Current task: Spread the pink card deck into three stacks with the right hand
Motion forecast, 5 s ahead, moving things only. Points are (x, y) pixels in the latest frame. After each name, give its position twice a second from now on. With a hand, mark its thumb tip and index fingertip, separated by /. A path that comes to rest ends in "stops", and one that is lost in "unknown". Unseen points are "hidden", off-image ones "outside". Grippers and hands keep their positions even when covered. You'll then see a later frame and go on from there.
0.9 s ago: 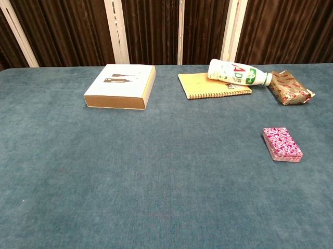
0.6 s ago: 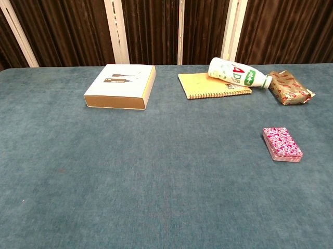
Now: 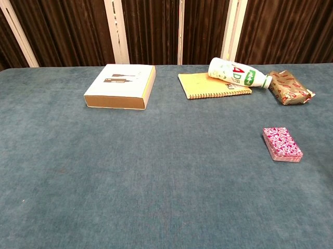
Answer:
pink patterned card stack: (283, 143) (283, 143) (283, 143) (283, 143) (283, 143) (282, 142) (282, 142) (283, 143) (281, 142) (285, 133) (308, 126)
pink patterned card stack: (282, 145) (282, 145) (282, 145) (282, 145) (282, 145) (282, 145) (282, 145) (282, 145) (281, 144) (285, 135) (308, 128)
right robot hand: outside (305, 153)/(277, 101) (285, 161)/(260, 115) (285, 160)/(264, 125) (286, 158)/(268, 128) (286, 157)/(267, 123) (287, 157)/(271, 126) (289, 158)/(273, 128) (287, 159)/(273, 128) (293, 150)/(279, 119) (315, 144)/(303, 113)

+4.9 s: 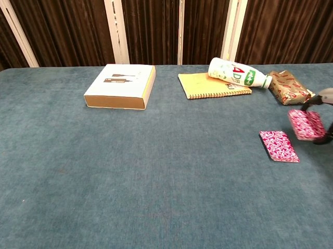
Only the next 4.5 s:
pink patterned card stack: (307, 124) (314, 136) (307, 139) (307, 139) (307, 139) (306, 138) (311, 131) (326, 128) (332, 138) (332, 140)
pink patterned card stack: (306, 126) (314, 138) (306, 141) stops
right robot hand: (314, 142)/(302, 110) (321, 153)/(307, 123) (322, 154)/(304, 115) (314, 154)/(297, 116) (313, 153)/(300, 122) (311, 153)/(300, 125) (317, 146)/(306, 117) (327, 137)/(316, 108) outside outside

